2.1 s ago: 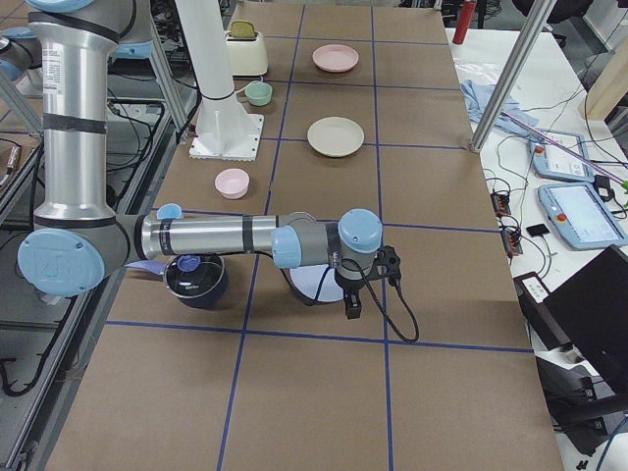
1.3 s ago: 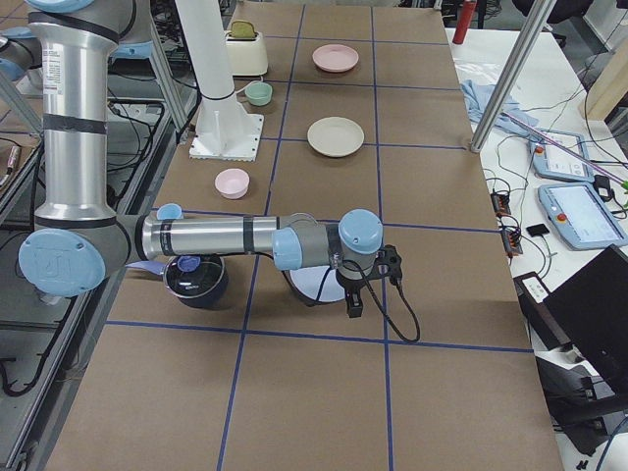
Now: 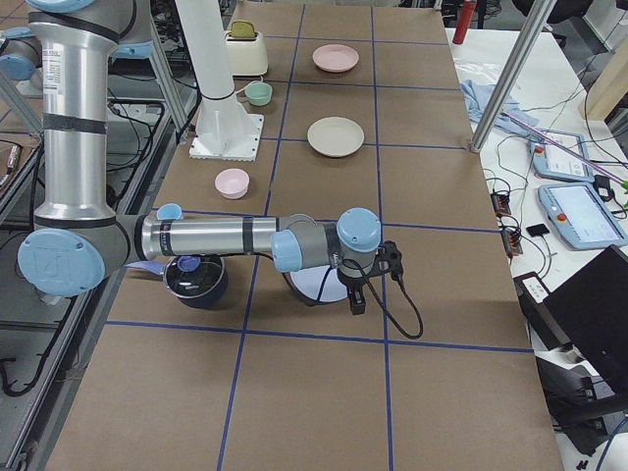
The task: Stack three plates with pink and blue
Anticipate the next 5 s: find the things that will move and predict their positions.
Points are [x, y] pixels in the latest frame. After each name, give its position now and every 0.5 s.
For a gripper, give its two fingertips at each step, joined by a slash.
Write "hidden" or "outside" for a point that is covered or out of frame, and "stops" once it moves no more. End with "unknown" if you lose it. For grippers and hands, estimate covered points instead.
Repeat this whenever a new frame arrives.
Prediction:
pink plate: [336, 58] [336, 58] [336, 58] [336, 58] [335, 58] [332, 60] [330, 61] [334, 78] [338, 95] [337, 110] [333, 123]
robot's left gripper: outside/[357, 1] [352, 12]/[347, 18] [344, 30]/[340, 35] [337, 43]/[333, 46] [334, 48]/[331, 51] [332, 52]/[331, 53] [335, 53]/[335, 53] [345, 60]/[345, 60] [337, 89]/[337, 89] [328, 109]/[328, 109] [330, 116]/[330, 116]

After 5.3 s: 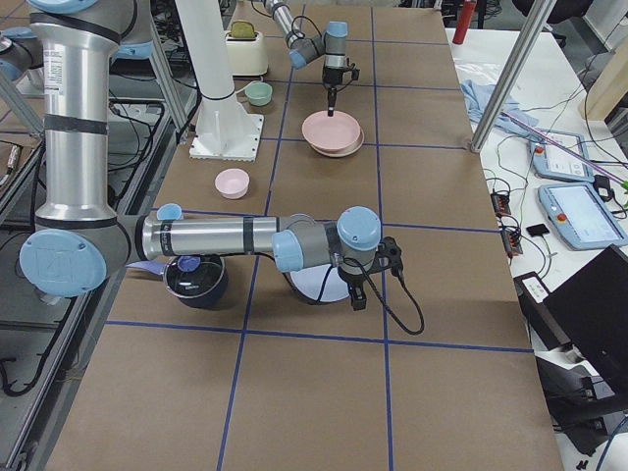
blue plate: [325, 269] [325, 269] [325, 269] [325, 269] [325, 269] [325, 269] [325, 269] [327, 264] [331, 258] [334, 233] [336, 183]
robot's left gripper: [330, 117]/[330, 118] [333, 116]/[333, 116] [347, 106]/[347, 107] [357, 98]/[357, 99] [358, 97]/[358, 99] [358, 97]/[359, 98] [358, 97]/[359, 99] [358, 97]/[358, 99] [358, 97]/[359, 98] [359, 96]/[359, 98] [361, 92]/[362, 94]
robot's right gripper: [347, 271]/[355, 303] [347, 271]/[355, 302] [342, 270]/[349, 301] [336, 277]/[339, 307] [335, 286]/[336, 316] [334, 287]/[336, 316] [333, 283]/[335, 311] [332, 292]/[333, 302] [337, 286]/[337, 287] [344, 251]/[344, 253] [352, 191]/[352, 192]

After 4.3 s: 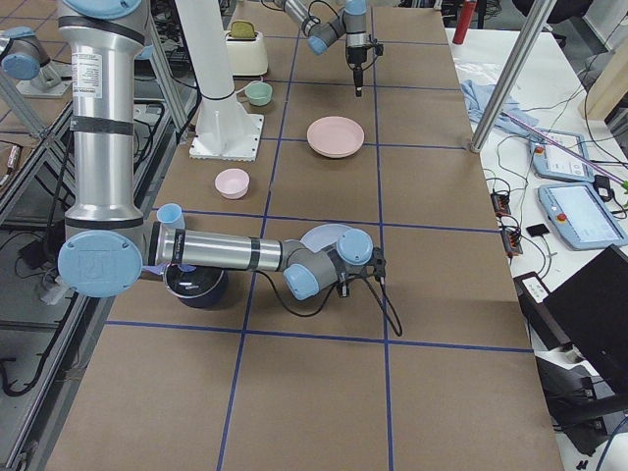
blue plate: [333, 254] [335, 205] [338, 155] [338, 126] [336, 126] [335, 127] [335, 131] stops
robot's left gripper: [358, 97]/[359, 98] [360, 94]/[360, 96] [362, 91]/[362, 93] [362, 91]/[363, 93] [362, 91]/[363, 93] [362, 91]/[363, 93] [362, 91]/[363, 93] [362, 91]/[363, 93] [363, 90]/[363, 91] [363, 75]/[362, 77] [366, 38]/[364, 40]
robot's right gripper: [340, 270]/[340, 271] [349, 218]/[349, 219] [346, 162]/[346, 163] [330, 146]/[330, 147] [329, 146]/[328, 147] [329, 144]/[328, 145] [330, 144]/[329, 145] [332, 141]/[330, 150] [340, 142]/[334, 162] [350, 174]/[344, 195] [356, 219]/[355, 244]

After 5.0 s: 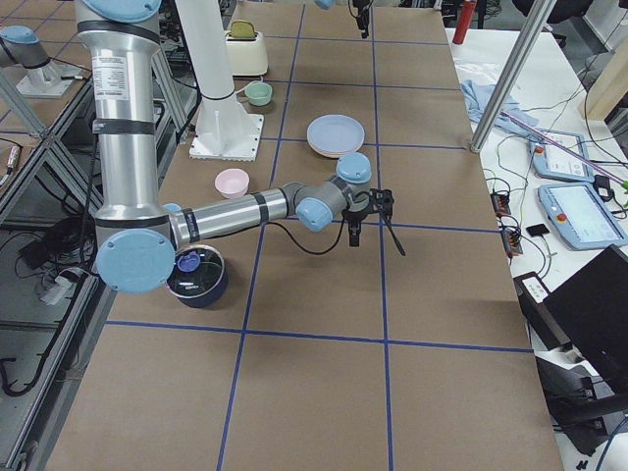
robot's left gripper: [366, 38]/[364, 40] [368, 5]/[366, 7] outside outside outside outside/[357, 1] outside/[361, 2] stops
robot's right gripper: [356, 219]/[355, 244] [354, 263]/[358, 293] [351, 274]/[358, 306] [352, 275]/[358, 307] [352, 279]/[354, 312] [352, 283]/[352, 315] [352, 288]/[351, 321] stops

